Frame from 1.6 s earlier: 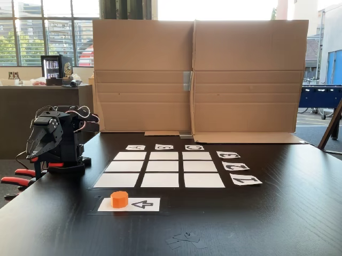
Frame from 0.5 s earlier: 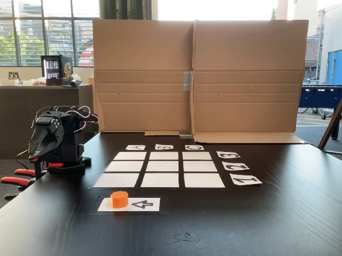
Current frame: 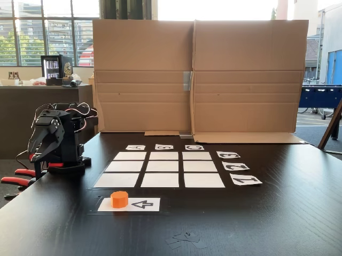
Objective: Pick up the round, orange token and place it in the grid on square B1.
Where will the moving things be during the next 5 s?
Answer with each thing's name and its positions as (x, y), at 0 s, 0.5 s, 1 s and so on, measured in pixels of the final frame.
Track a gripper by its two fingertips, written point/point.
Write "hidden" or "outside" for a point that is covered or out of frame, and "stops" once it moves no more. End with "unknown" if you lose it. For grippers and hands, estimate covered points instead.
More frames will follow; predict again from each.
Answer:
black robot gripper: (32, 162)/(30, 156) (40, 143)/(38, 137) (47, 124)/(46, 119) (60, 130)/(59, 126) (75, 160)/(76, 155) (80, 168)/(89, 151) (85, 178)/(110, 143) (96, 187)/(136, 152) (102, 196)/(149, 162) (106, 200)/(151, 180) (107, 201)/(135, 197)

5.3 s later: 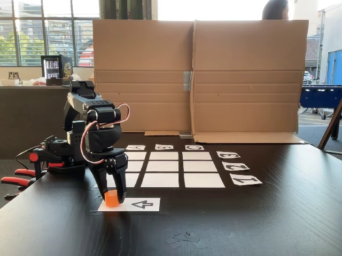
round orange token: (112, 198) (114, 162) (125, 151) (138, 147) (151, 143) (154, 159) (157, 169) (158, 171) (159, 176) stops
black robot gripper: (106, 201)/(121, 203) (107, 167)/(125, 164) (118, 157)/(135, 153) (131, 153)/(147, 148) (144, 149)/(159, 143) (148, 165)/(163, 159) (151, 174)/(165, 170) (151, 177)/(165, 172) (148, 178)/(178, 161) (144, 157)/(179, 130) (72, 45)/(79, 35)

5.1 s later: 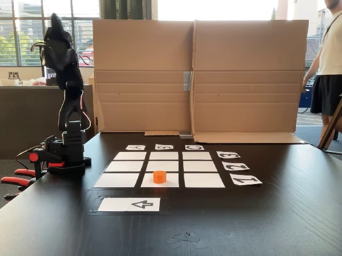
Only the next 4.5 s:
black robot gripper: (54, 18)/(55, 13) (7, 92)/(9, 87) (13, 143)/(13, 138) (18, 153)/(18, 147) (18, 153)/(18, 147) (18, 153)/(18, 147) (24, 162)/(23, 157) (27, 165)/(26, 160) stops

